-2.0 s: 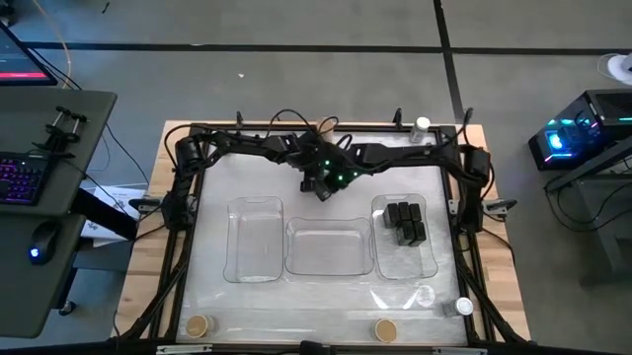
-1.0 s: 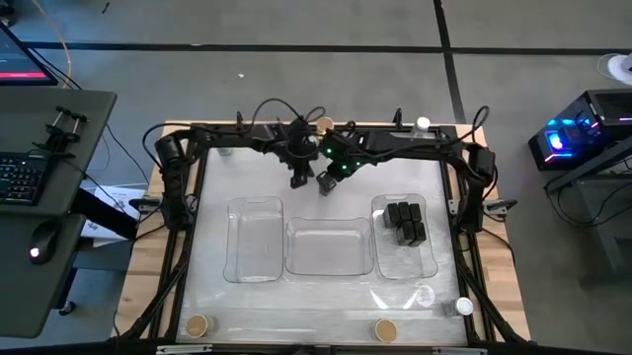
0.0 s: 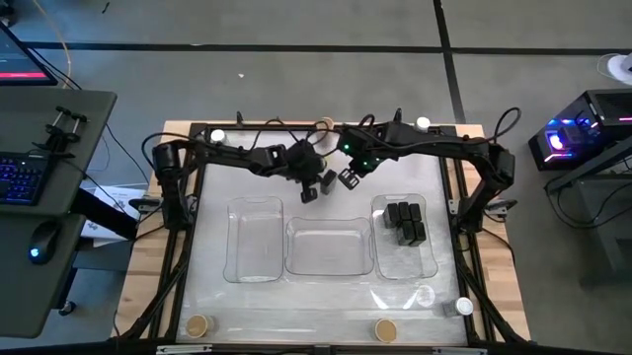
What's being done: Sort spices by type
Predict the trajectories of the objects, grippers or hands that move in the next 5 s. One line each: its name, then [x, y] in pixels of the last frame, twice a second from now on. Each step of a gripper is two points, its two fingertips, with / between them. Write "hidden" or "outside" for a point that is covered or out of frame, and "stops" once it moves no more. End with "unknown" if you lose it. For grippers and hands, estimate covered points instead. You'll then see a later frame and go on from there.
black-capped spice jar: [329, 182] [333, 189] [333, 189] [333, 189] [333, 189] [351, 200] [374, 213] [393, 237] stops
robot's left gripper: [322, 181]/[322, 181] [330, 191]/[330, 191] [278, 175]/[278, 175] [270, 170]/[270, 170] [270, 170]/[270, 170] [270, 169]/[270, 169] [270, 159]/[270, 159] [274, 159]/[274, 159] stops
robot's right gripper: [355, 170]/[355, 170] [354, 174]/[354, 174] [332, 174]/[336, 173] [326, 175]/[341, 173] [325, 185]/[339, 183] [326, 186]/[332, 185] [363, 188]/[370, 187] [390, 232]/[398, 232] [390, 230]/[398, 230] [389, 233]/[403, 232] [387, 226]/[400, 226]

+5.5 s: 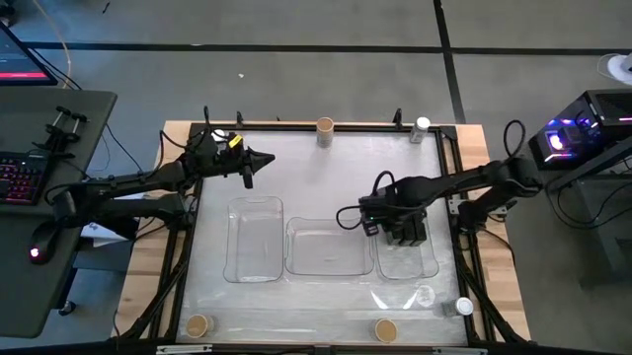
wooden-lidded glass jar: [325, 132] [325, 132] [325, 132] [325, 132] [325, 132] [325, 132] [325, 132] [323, 134] [319, 136] [321, 152] [336, 188]
robot's left gripper: [275, 157]/[275, 157] [275, 157]/[275, 157] [252, 134]/[252, 134] [267, 166]/[267, 166] stops
robot's right gripper: [387, 227]/[387, 227] [388, 228]/[388, 228] [374, 199]/[374, 199] [358, 181]/[358, 181] [323, 131]/[328, 127] [312, 120]/[326, 109] [313, 132]/[328, 123] [315, 141]/[329, 133] [312, 138]/[324, 130] [319, 153]/[326, 140] [344, 241]/[349, 223]

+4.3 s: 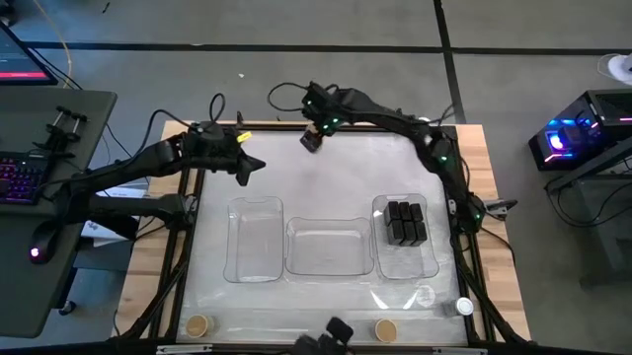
wooden-lidded glass jar: [315, 137] [330, 173] [345, 210] [357, 239] stops
robot's left gripper: [265, 164]/[265, 164] [265, 165]/[265, 165] [268, 175]/[268, 175] [281, 190]/[281, 190] [284, 197]/[284, 197] [280, 197]/[280, 197] stops
robot's right gripper: [310, 140]/[320, 130] [339, 204]/[344, 188] [342, 251]/[347, 234] [354, 245]/[357, 228] [349, 244]/[355, 226] [354, 243]/[360, 222] [378, 303]/[386, 281] [374, 338]/[392, 324] [374, 336]/[393, 323] [373, 312]/[393, 300] [379, 302]/[399, 290]

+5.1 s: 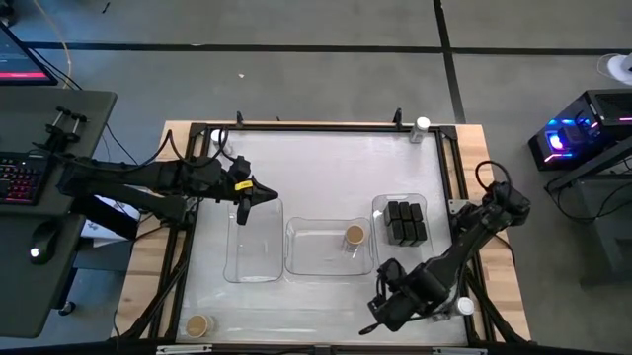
wooden-lidded glass jar: hidden hidden hidden hidden hidden hidden hidden hidden [357, 267] [331, 240] [324, 231]
robot's left gripper: [278, 196]/[278, 196] [279, 195]/[279, 195] [279, 195]/[279, 195] [279, 195]/[279, 195] [279, 195]/[279, 195] [279, 194]/[279, 194] [279, 192]/[279, 192] [280, 187]/[280, 187] [294, 205]/[293, 209] [309, 225]/[299, 243] [319, 216]/[313, 237]
robot's right gripper: [383, 306]/[402, 293] [415, 307]/[437, 297] [422, 304]/[446, 300] [422, 306]/[445, 302] [416, 306]/[438, 301] [414, 312]/[435, 302] [415, 311]/[431, 303] [417, 325]/[433, 314] [372, 298]/[382, 282] [332, 249]/[337, 231] [327, 242]/[331, 224]

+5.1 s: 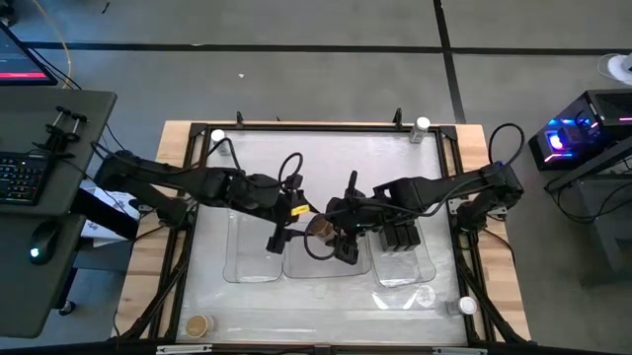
wooden-lidded glass jar: [324, 231] [326, 229] [325, 229] [319, 228] [316, 226] [313, 224] [306, 217] [312, 222] [324, 231] [329, 236] [331, 239]
robot's left gripper: [319, 214]/[313, 234] [312, 213]/[308, 234] [315, 214]/[305, 244] [318, 207]/[312, 238] [317, 209]/[311, 239] [318, 208]/[315, 232] [308, 200]/[307, 218] [315, 216]/[313, 233] [327, 227]/[323, 243] [334, 223]/[330, 243] [329, 213]/[325, 239]
robot's right gripper: [327, 242]/[331, 223] [330, 240]/[334, 220] [329, 239]/[332, 220] [322, 240]/[325, 220] [317, 239]/[319, 218] [316, 237]/[319, 217] [325, 224]/[331, 200] [374, 221]/[387, 200] [386, 232]/[403, 217] [384, 227]/[400, 212] [377, 228]/[392, 212]

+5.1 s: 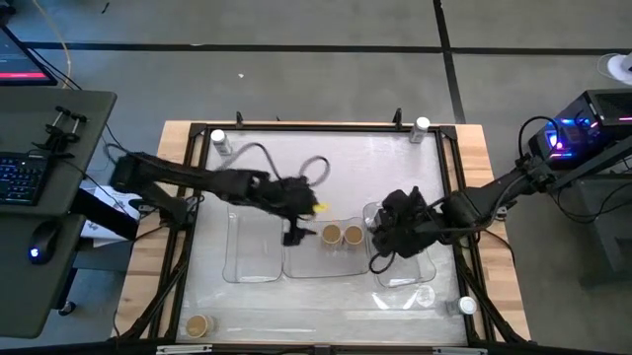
robot's left gripper: [320, 207]/[317, 233] [229, 262]/[227, 284] [202, 318]/[195, 344] [199, 312]/[196, 338] [197, 306]/[192, 333] [204, 296]/[200, 328] [193, 301]/[192, 334] [197, 296]/[197, 327] [203, 298]/[204, 328] [201, 301]/[202, 327] [199, 305]/[199, 324]
robot's right gripper: [369, 227]/[384, 211] [339, 215]/[349, 196] [335, 208]/[346, 190] stops

